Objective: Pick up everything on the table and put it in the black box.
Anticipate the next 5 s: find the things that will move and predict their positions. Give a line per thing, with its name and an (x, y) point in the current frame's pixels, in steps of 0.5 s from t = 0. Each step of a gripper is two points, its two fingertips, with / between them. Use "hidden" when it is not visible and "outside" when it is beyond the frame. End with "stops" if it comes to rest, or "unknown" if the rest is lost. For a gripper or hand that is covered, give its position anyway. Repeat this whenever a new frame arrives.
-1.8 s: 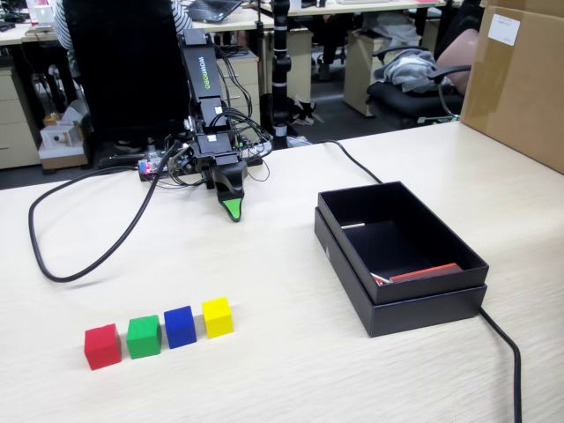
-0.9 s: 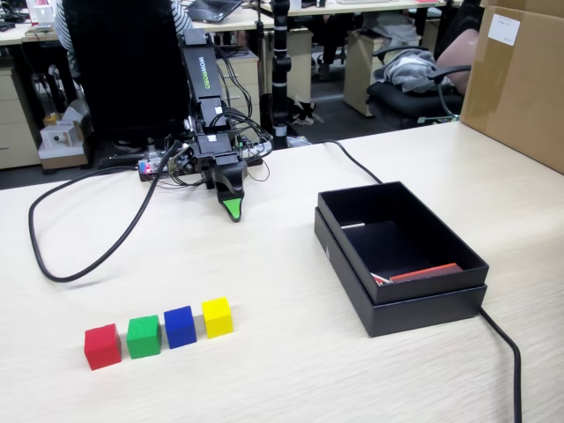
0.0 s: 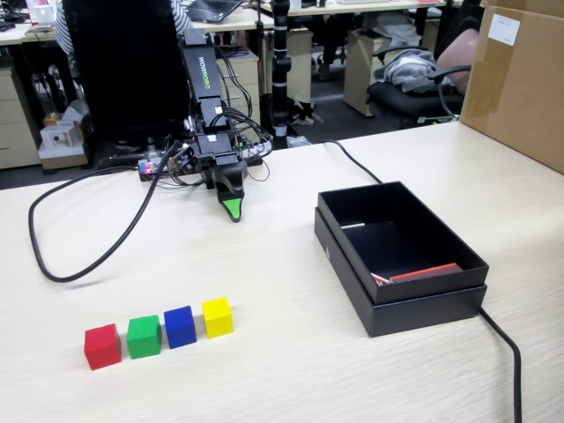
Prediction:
red cube: (103, 347) (103, 347) (103, 347) (103, 347) (103, 347) (103, 347) (103, 347) (103, 347) (105, 332) (157, 250) (352, 187)
black robot gripper: (236, 220)/(238, 219) (235, 221)/(239, 212) (234, 221)/(239, 205) (229, 219)/(234, 200) (208, 210)/(203, 206) (142, 259)/(126, 266) (107, 312)/(90, 323) (105, 336)/(88, 354) (105, 325)/(92, 338) (156, 242)/(148, 250) (337, 185)/(358, 186)

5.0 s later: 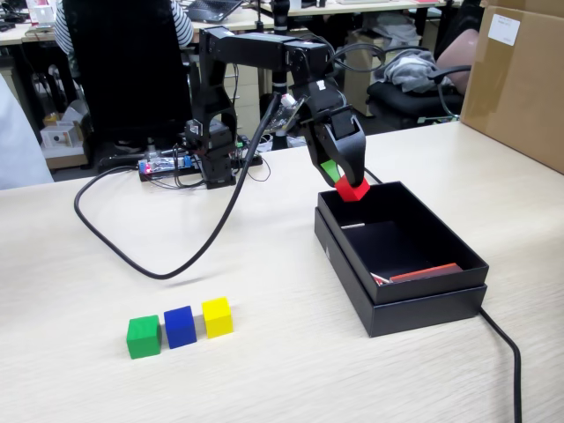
red cube: (352, 187) (397, 231) stops
green cube: (144, 337) (144, 337) (144, 337) (144, 337) (144, 337) (144, 337) (144, 329) (221, 178) (368, 201) (376, 241) (376, 241)
black robot gripper: (337, 185)/(358, 186) (382, 226)/(404, 234) (316, 167)/(337, 141) (174, 247)/(159, 256) (146, 306)/(124, 323) (147, 328)/(129, 350) (146, 330)/(140, 348) (219, 182)/(224, 190) (357, 198)/(379, 205) (366, 236)/(401, 247) (259, 193)/(273, 182)

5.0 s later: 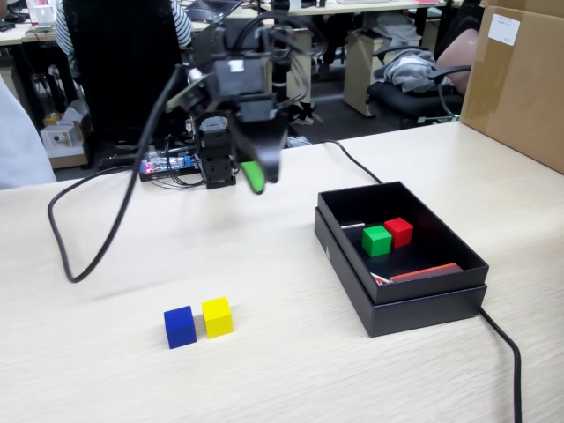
blue cube: (180, 327) (180, 327) (180, 327) (215, 285) (260, 233) (304, 181) (378, 193) (396, 210) stops
black robot gripper: (259, 193)/(273, 182) (226, 251)/(235, 255) (193, 309)/(197, 327) (216, 281)/(225, 299) (255, 232)/(269, 246) (293, 183)/(313, 194) (365, 193)/(389, 203) (378, 207)/(407, 216) (305, 235)/(324, 245) (213, 275)/(214, 290) (218, 309)/(223, 328)

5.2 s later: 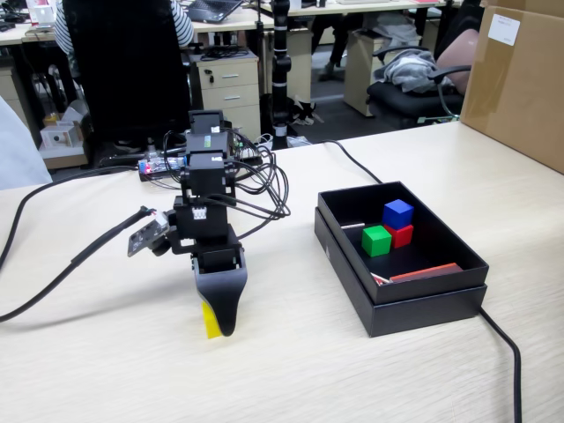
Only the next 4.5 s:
yellow cube: (218, 317) (216, 311) (256, 213) (320, 212) (373, 212) (377, 222) stops
black robot gripper: (221, 316)/(227, 335) (213, 315)/(216, 330) (250, 217)/(259, 230) (311, 212)/(328, 225) (358, 207)/(382, 219) (351, 205)/(382, 213) (249, 153)/(254, 132) (229, 201)/(232, 183) (229, 210)/(231, 198) (228, 219)/(230, 213)

